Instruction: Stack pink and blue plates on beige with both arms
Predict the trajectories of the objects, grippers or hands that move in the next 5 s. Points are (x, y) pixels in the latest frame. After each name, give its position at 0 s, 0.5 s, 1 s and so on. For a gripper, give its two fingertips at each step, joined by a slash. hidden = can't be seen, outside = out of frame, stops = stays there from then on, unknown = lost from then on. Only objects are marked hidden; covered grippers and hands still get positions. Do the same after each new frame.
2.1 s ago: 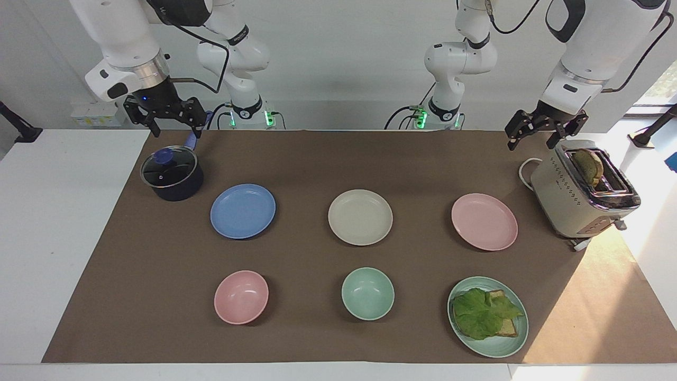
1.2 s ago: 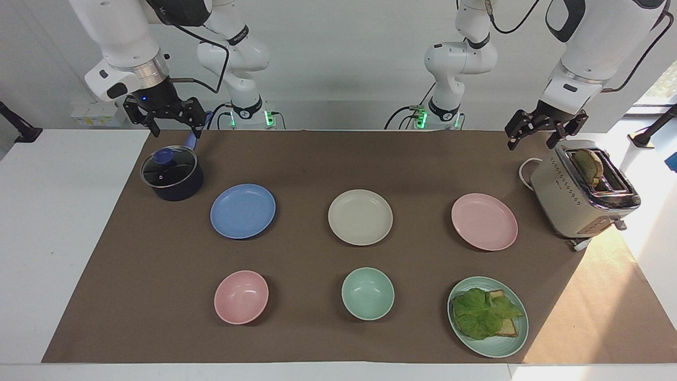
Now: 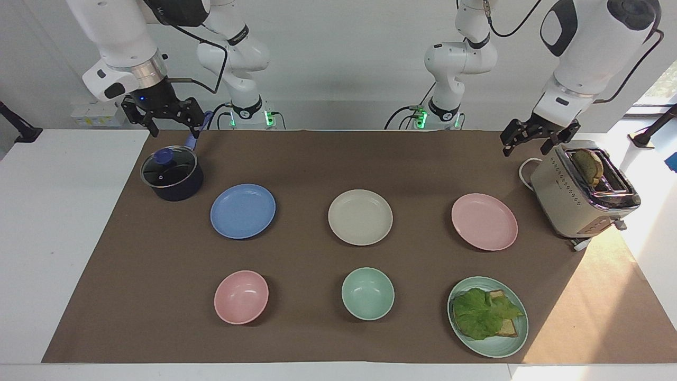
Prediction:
pink plate: (484, 222) (484, 222) (484, 222) (484, 222) (484, 222) (471, 207) (452, 207) (417, 209) (375, 213) (361, 215) (361, 216)
robot's left gripper: (509, 152)/(544, 150) (504, 188)/(534, 184) (502, 209)/(528, 204) (490, 205)/(514, 199) (495, 204)/(507, 201) (499, 199)/(501, 199) (498, 190)/(499, 190) (456, 193)/(457, 192) (397, 198)/(398, 197) (389, 205)/(402, 200) (436, 216)/(460, 206)
robot's right gripper: (158, 135)/(195, 135) (158, 135)/(195, 135) (157, 135)/(195, 136) (157, 135)/(195, 136) (157, 135)/(195, 136) (157, 134)/(194, 136) (157, 134)/(194, 136) (157, 134)/(194, 136) (156, 135)/(194, 136) (155, 137)/(193, 138) (153, 149)/(192, 150)

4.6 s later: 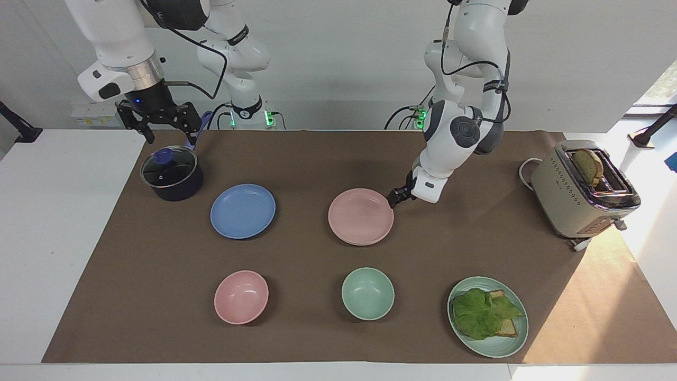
blue plate: (243, 211) (243, 211) (243, 211) (243, 211) (243, 211) (251, 211) (279, 210) (335, 208) (359, 213) stops
robot's left gripper: (393, 207)/(411, 200) (455, 217)/(480, 209) (506, 187)/(537, 185) (519, 167)/(554, 165) (513, 163)/(549, 162) stops
robot's right gripper: (154, 141)/(192, 142) (156, 158)/(194, 158) (168, 204)/(200, 205) (191, 217)/(218, 217) (209, 219)/(224, 218) (218, 218)/(220, 218) (243, 211)/(244, 211) (303, 207)/(304, 207) (329, 213)/(330, 213) (325, 216)/(336, 214) (305, 212)/(333, 209)

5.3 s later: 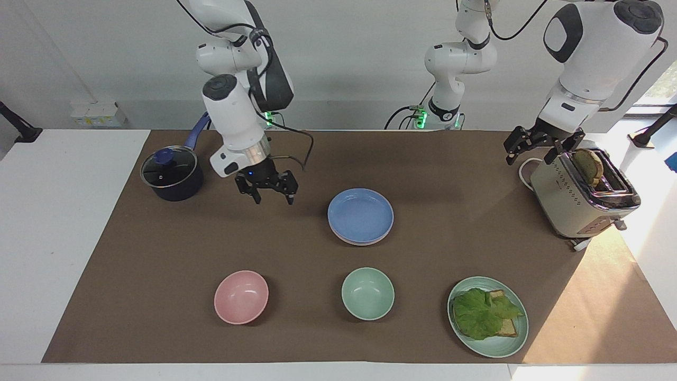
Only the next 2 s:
robot's right gripper: (257, 201)/(287, 202) (194, 179)/(228, 183) (158, 151)/(194, 154) (155, 144)/(191, 147) (154, 141)/(190, 144)

